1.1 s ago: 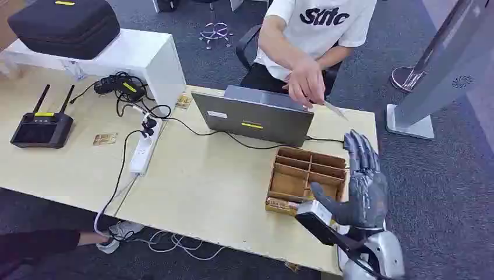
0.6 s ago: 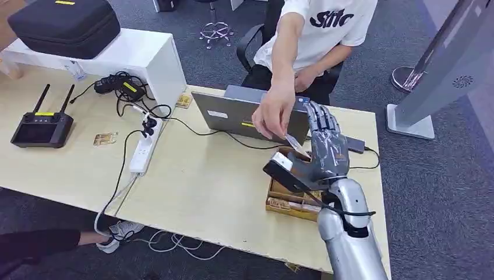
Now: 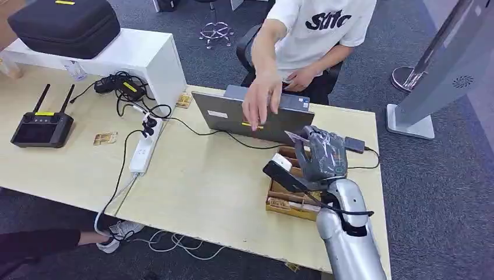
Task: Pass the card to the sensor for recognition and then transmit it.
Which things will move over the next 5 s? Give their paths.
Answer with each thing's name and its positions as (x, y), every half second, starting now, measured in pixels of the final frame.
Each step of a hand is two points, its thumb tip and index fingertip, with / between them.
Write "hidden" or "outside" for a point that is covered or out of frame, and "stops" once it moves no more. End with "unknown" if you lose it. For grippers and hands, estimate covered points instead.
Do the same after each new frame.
white card: (298, 138) (318, 171) (337, 204) (354, 228) (362, 219) (382, 204) (355, 156) (313, 59) (288, 58) stops
yellow printed card: (315, 196) (322, 192) (328, 188) (331, 189) (318, 207) (317, 213) (319, 214) (319, 213) hidden (319, 213) hidden
robot hand: (298, 142)/(306, 131) (319, 175)/(325, 164) (339, 208)/(344, 196) (356, 232)/(360, 220) (360, 223)/(366, 211) (376, 208)/(385, 200) (350, 161)/(359, 150) (315, 154)/(341, 126) (300, 186)/(336, 132) (291, 227)/(310, 175) (289, 230)/(295, 184)
human hand on the left: (275, 112)/(262, 124) (288, 134)/(281, 144) (301, 156)/(300, 165) (310, 177)/(314, 186) (302, 198)/(306, 208) (362, 173)/(358, 198) (348, 141)/(345, 151) (305, 55)/(308, 60) (284, 57)/(281, 63) (282, 55)/(279, 62) (284, 58)/(281, 65)
human hand on the right: (288, 79)/(284, 88) (289, 80)/(285, 89) (291, 82)/(286, 90) (292, 82)/(287, 91) (292, 81)/(288, 91) (291, 79)/(288, 90) (293, 82)/(289, 91) (291, 75)/(288, 85) (287, 55)/(283, 64) (283, 54)/(280, 62) (285, 59)/(284, 65)

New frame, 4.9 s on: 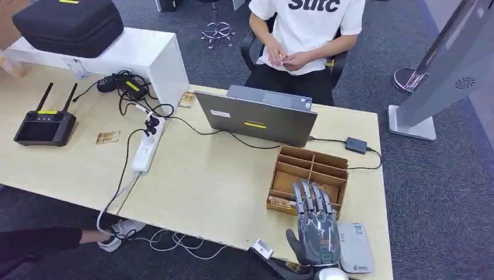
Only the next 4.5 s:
white card: (286, 60) (287, 67) (290, 70) hidden hidden hidden hidden (299, 75) stops
yellow printed card: hidden hidden hidden (319, 213) (319, 213) (319, 212) (321, 200) (325, 157) (323, 117) (321, 77)
robot hand: (289, 230)/(295, 183) (292, 230)/(296, 186) (307, 228)/(315, 183) (321, 226)/(331, 182) (322, 228)/(332, 183) (324, 222)/(330, 193) (329, 206)/(331, 193) (343, 167)/(348, 156) (383, 143)/(399, 137) (424, 119)/(450, 119)
human hand on the left: (284, 57)/(281, 64) (286, 63)/(283, 70) (290, 70)/(287, 77) (292, 70)/(289, 77) (292, 70)/(289, 77) (292, 69)/(289, 77) (294, 63)/(294, 70) (297, 51)/(302, 50) (303, 56)/(309, 56) (309, 61)/(316, 61)
human hand on the right: (285, 58)/(283, 64) (288, 62)/(285, 68) (292, 66)/(290, 74) (293, 65)/(291, 74) (293, 65)/(291, 74) (293, 64)/(291, 73) (296, 64)/(294, 73) (301, 71)/(300, 77) (300, 71)/(298, 79) (298, 72)/(296, 81)

